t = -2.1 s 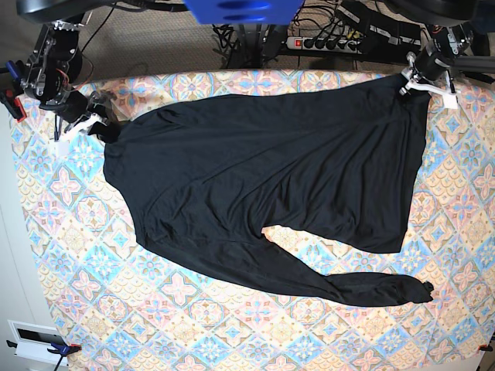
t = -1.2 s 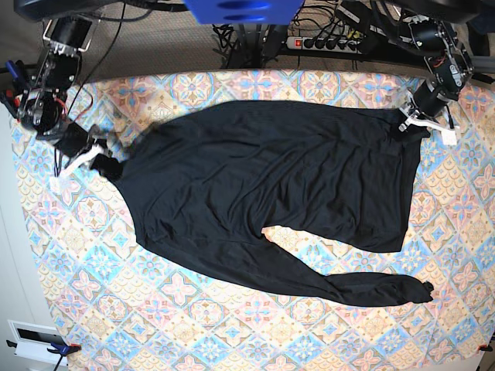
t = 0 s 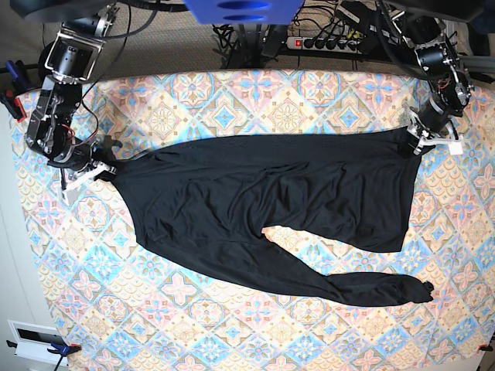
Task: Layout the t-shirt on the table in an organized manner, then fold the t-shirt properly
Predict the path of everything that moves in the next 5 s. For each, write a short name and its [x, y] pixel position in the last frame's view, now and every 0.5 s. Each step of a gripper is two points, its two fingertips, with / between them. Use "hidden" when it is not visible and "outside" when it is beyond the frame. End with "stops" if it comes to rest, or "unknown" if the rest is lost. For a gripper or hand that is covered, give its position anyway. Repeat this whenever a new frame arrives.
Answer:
robot's left gripper: [401, 151]/[401, 151] [403, 154]/[403, 155] [418, 156]/[418, 156] [423, 155]/[423, 156] [427, 148]/[425, 161] [433, 141]/[432, 157] [451, 124]/[450, 141] [450, 120]/[450, 137] [450, 120]/[449, 137] [445, 120]/[444, 136] [425, 126]/[421, 140]
robot's right gripper: [114, 170]/[113, 169] [111, 182]/[110, 182] [117, 189]/[116, 189] [125, 184]/[124, 184] [140, 183]/[131, 180] [123, 196]/[108, 190] [113, 183]/[98, 177] [128, 176]/[120, 167] [136, 176]/[127, 168] [135, 166]/[134, 166] [135, 166]/[134, 166]

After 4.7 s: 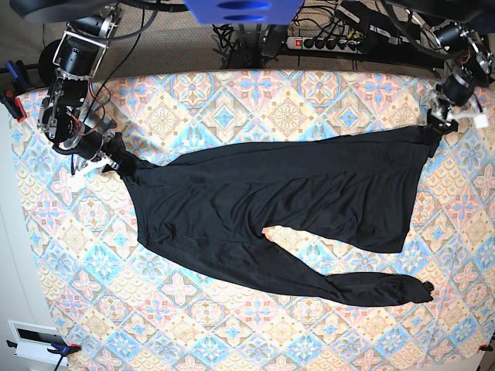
black long-sleeved t-shirt: [282, 206] [282, 206] [282, 206] [282, 206] [285, 196] [287, 179] [284, 169] [282, 165] [281, 162] stops
robot's left gripper: [427, 126]/[423, 140] [424, 130]/[420, 144] [419, 142]/[415, 153] [421, 146]/[421, 147] [420, 120]/[419, 122] [424, 102]/[423, 103] [433, 95]/[432, 96] [434, 91]/[434, 92] [435, 95]/[434, 97] stops
robot's right gripper: [135, 166]/[134, 166] [135, 166]/[134, 166] [135, 166]/[134, 166] [137, 165]/[137, 164] [139, 149]/[138, 148] [127, 135]/[126, 135] [120, 123]/[120, 122] [120, 119]/[119, 118] [119, 124]/[112, 120] [103, 117]/[95, 111] [107, 103]/[95, 102]

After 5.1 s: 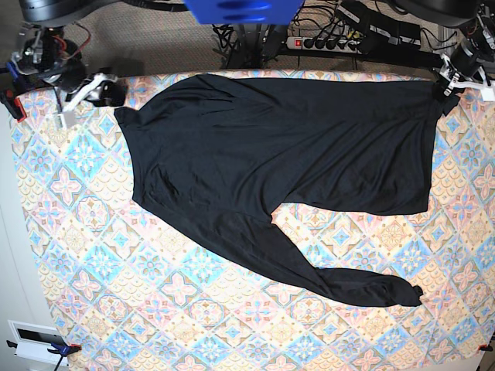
black long-sleeved t-shirt: [281, 161] [281, 161] [281, 161] [281, 161] [281, 162] [283, 163] [285, 167] [287, 171] stops
robot's right gripper: [123, 97]/[111, 97] [171, 75]/[160, 75] [186, 72]/[175, 72] [196, 77]/[185, 77] [200, 74]/[199, 74] [201, 90]/[201, 90] [201, 132]/[201, 132] [197, 146]/[196, 146] [195, 152]/[195, 152] [199, 153]/[190, 151] [201, 154]/[192, 152]

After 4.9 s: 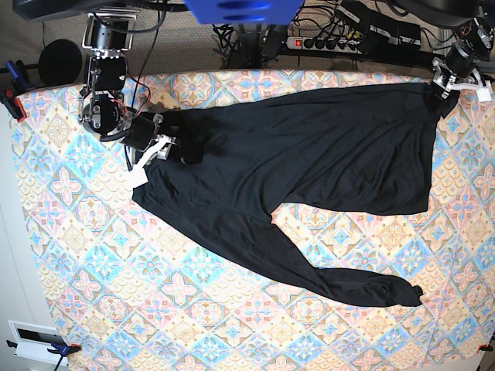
robot's left gripper: [431, 96]/[427, 105] [471, 88]/[467, 99] outside [491, 118]/[485, 129] [480, 129]/[471, 139] [479, 129]/[469, 138] [469, 120]/[460, 130] [463, 140]/[454, 149] [446, 192]/[439, 203] [438, 183]/[432, 195] [424, 190]/[417, 201]
robot's right gripper: [201, 153]/[192, 152] [201, 153]/[192, 152] [200, 155]/[190, 153] [171, 209]/[159, 209] [166, 212]/[153, 215] [150, 204]/[139, 207] [166, 201]/[156, 203] [163, 196]/[162, 196] [168, 193]/[167, 194] stops

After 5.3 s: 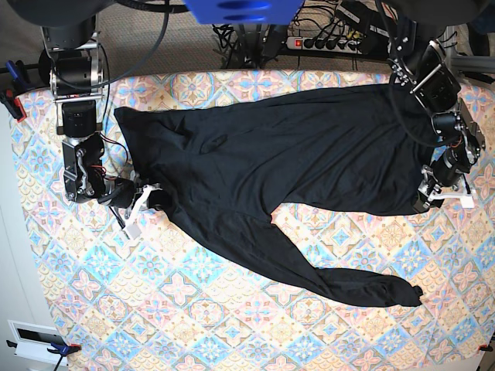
black long-sleeved t-shirt: [288, 171] [288, 171] [288, 169] [289, 169] [289, 168] [287, 163] [285, 159] [279, 155] [276, 154] stops
robot's left gripper: [414, 192]/[407, 203] [408, 194]/[408, 195] [426, 193]/[425, 193] [436, 193]/[435, 193] [436, 193]/[435, 194] [446, 189]/[445, 190] [459, 177]/[458, 178] [454, 158]/[453, 159] [452, 148]/[451, 148] [454, 138]/[445, 143] [456, 137]/[442, 144]
robot's right gripper: [170, 194]/[169, 194] [169, 194]/[169, 194] [170, 195]/[170, 195] [166, 199]/[166, 199] [166, 201]/[166, 201] [147, 191]/[146, 191] [122, 190]/[122, 190] [126, 175]/[125, 175] [126, 171]/[126, 171] [130, 169]/[125, 169] [95, 182]/[85, 181]

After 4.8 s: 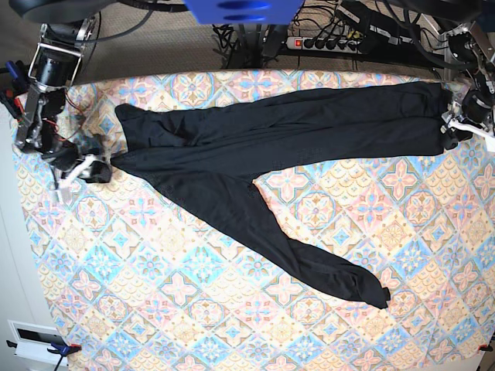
black long-sleeved t-shirt: [273, 153] [273, 153] [273, 153] [273, 153] [273, 153] [275, 152] [276, 150] [274, 148] [273, 147] [276, 145] [278, 144]
robot's left gripper: [456, 137]/[442, 144] [456, 137]/[442, 144] [452, 130]/[439, 137] [447, 128]/[433, 136] stops
robot's right gripper: [112, 175]/[102, 175] [124, 180]/[112, 182] [160, 204]/[146, 207] [173, 197]/[160, 201] [191, 192]/[178, 195] [206, 184]/[200, 186] [206, 180]/[206, 181] [190, 160]/[189, 160] [190, 187]/[189, 187] [197, 135]/[196, 136] [220, 128]/[219, 128]

